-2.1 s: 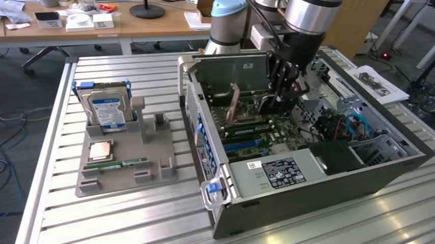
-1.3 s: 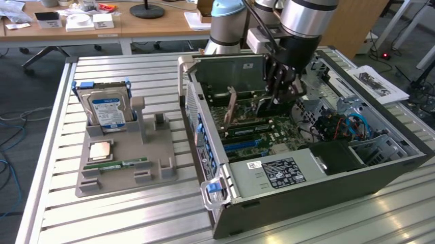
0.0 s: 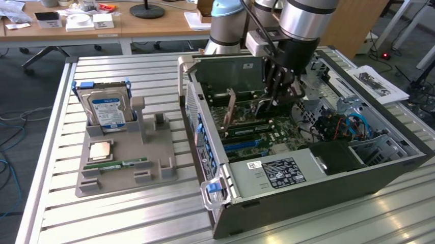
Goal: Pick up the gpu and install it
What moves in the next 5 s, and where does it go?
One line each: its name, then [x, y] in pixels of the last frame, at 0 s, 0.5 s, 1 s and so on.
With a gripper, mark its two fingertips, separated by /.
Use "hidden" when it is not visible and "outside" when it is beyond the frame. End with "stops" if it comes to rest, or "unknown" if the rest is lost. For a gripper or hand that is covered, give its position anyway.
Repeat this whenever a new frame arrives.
graphics card: [260, 108] [258, 111] [257, 113] [256, 114] [255, 116] [254, 118] [253, 119] [253, 121] [252, 123] stops
gripper: [267, 104]/[270, 109] [266, 106]/[269, 111] [265, 108]/[268, 113] [264, 109]/[267, 114] [263, 110]/[266, 116] [262, 112]/[265, 118] [261, 114]/[264, 119] [260, 116]/[263, 121] [259, 117]/[262, 123] stops

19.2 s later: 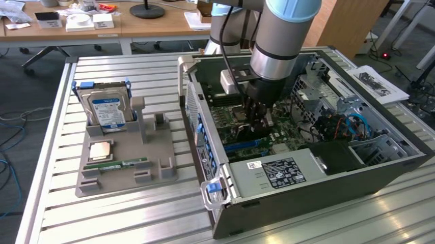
graphics card: [243, 132] [244, 130] [246, 129] [247, 127] stops
gripper: [248, 128]/[250, 133] [247, 128]/[250, 134] [247, 128]/[250, 134] [254, 121]/[257, 127] stops

